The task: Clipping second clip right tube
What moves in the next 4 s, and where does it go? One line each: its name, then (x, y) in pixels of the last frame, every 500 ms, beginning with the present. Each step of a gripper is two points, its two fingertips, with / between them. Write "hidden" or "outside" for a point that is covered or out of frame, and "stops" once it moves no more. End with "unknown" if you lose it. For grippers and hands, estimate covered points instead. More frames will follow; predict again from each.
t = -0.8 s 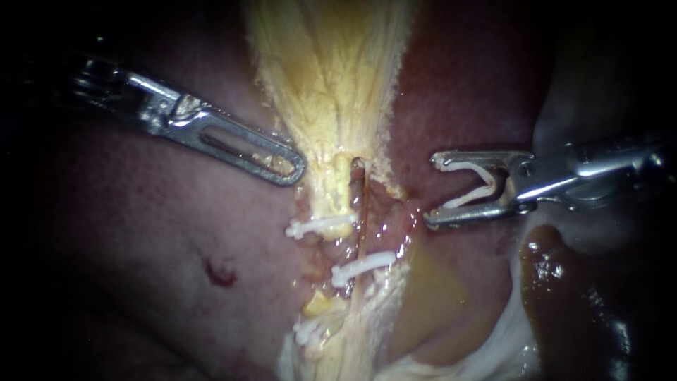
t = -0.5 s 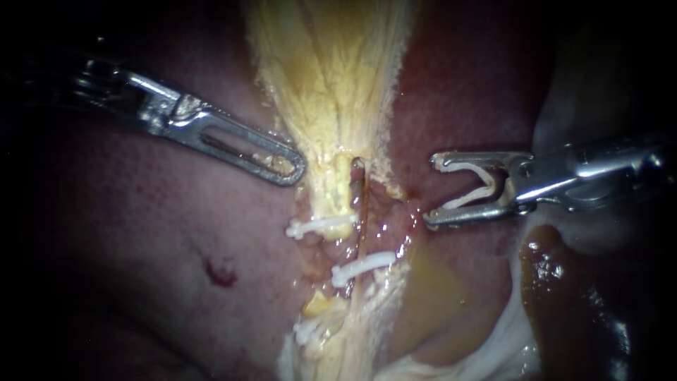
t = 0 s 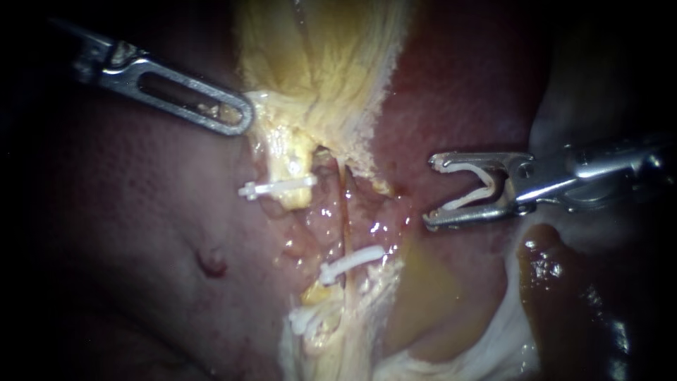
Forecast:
white V-shaped surgical clip: (465, 187) (443, 214) (416, 238) (382, 247) (367, 246) (353, 260) (354, 287) stops
right gripper: (429, 161)/(424, 220) (406, 190)/(402, 250) (380, 215)/(377, 275) (351, 225)/(347, 281) (336, 225)/(330, 279) (320, 239)/(315, 294) (311, 268)/(318, 325) (311, 277)/(319, 322) (312, 278)/(318, 312)

